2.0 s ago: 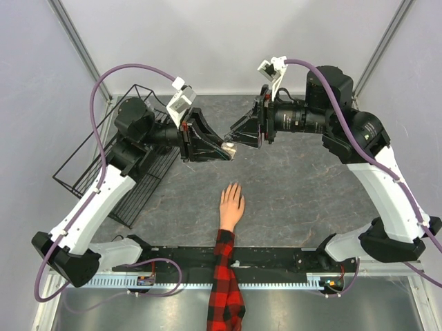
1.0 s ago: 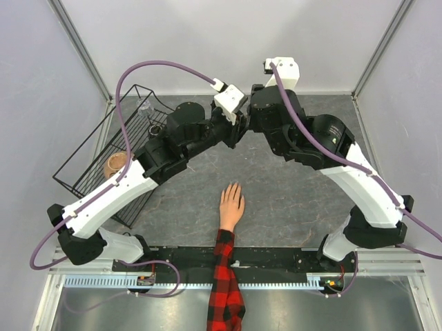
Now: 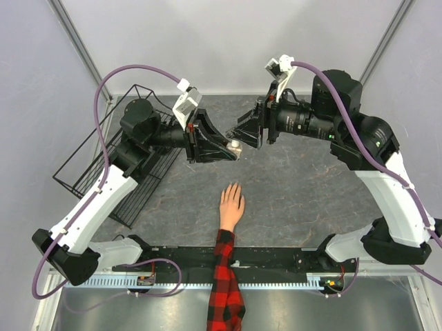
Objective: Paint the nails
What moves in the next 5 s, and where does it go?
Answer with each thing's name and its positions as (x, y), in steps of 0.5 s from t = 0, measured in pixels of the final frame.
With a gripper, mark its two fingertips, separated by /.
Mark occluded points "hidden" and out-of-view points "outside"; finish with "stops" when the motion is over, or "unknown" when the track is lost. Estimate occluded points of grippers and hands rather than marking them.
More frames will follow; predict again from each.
nail polish bottle with white cap: (234, 145) (231, 147) hidden (245, 137) (229, 143) (227, 152) (228, 152) (241, 119) hidden (227, 150) (230, 137)
robot's left gripper: (237, 152)/(236, 155) (236, 147)/(235, 151) (254, 122)/(257, 125) (244, 139)/(246, 142) (234, 152)/(233, 155) (231, 159)/(229, 162) (230, 157)/(229, 160) (248, 119)/(251, 122) (237, 129)/(239, 133) (231, 152)/(230, 156) (231, 146)/(230, 149)
robot's right gripper: (228, 131)/(239, 120) (225, 133)/(225, 133) (250, 106)/(252, 106) (230, 125)/(257, 119) (217, 148)/(230, 133) (219, 150)/(225, 141) (222, 141)/(222, 141) (245, 106)/(246, 105) (224, 121)/(250, 113) (221, 139)/(229, 129) (221, 131)/(223, 129)

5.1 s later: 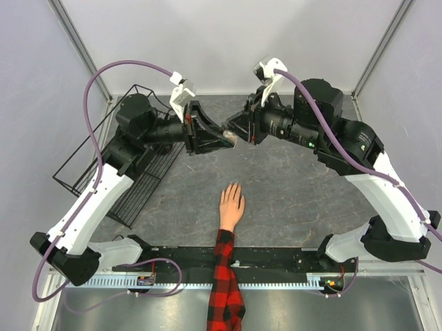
nail polish bottle with white cap: (230, 135) hidden (229, 131) (230, 139) (236, 130) (240, 117) (233, 124) (231, 137) (233, 134) (244, 116) (237, 132)
robot's left gripper: (234, 139)/(234, 143) (245, 125)/(248, 128) (233, 136)/(233, 140) (233, 146)/(232, 149) (234, 134)/(234, 138) (248, 122)/(251, 125) (235, 131)/(235, 135) (234, 146)/(232, 149) (235, 136)/(234, 139) (249, 120)/(252, 124) (239, 134)/(239, 138)
robot's right gripper: (224, 124)/(226, 122) (243, 111)/(247, 111) (226, 127)/(247, 115) (223, 140)/(230, 129) (228, 122)/(228, 122) (247, 111)/(251, 110) (234, 126)/(256, 112) (228, 139)/(238, 125) (230, 125)/(230, 125) (249, 112)/(251, 112) (234, 122)/(250, 113)

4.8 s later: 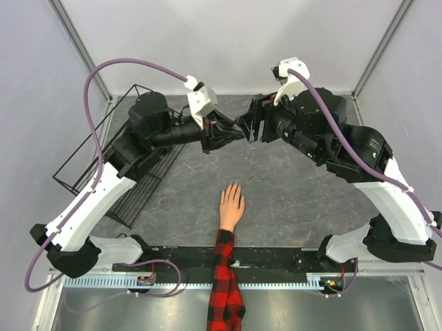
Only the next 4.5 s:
nail polish bottle with white cap: (238, 126) (234, 143) (232, 119) (241, 119) (237, 139) (235, 141) (232, 140) (258, 147) hidden hidden
robot's left gripper: (243, 129)/(245, 133) (238, 146)/(237, 150) (236, 122)/(237, 125) (246, 123)/(249, 126) (241, 143)/(241, 146) (235, 146)/(234, 150) (234, 147)/(233, 150) (200, 109)/(218, 123) (188, 118)/(208, 127) (185, 119)/(205, 128)
robot's right gripper: (239, 118)/(258, 111) (227, 133)/(230, 128) (227, 108)/(230, 106) (240, 108)/(247, 107) (230, 129)/(245, 118) (233, 134)/(241, 125) (235, 130)/(235, 130) (261, 134)/(261, 134) (279, 156)/(279, 156) (278, 161)/(278, 161)

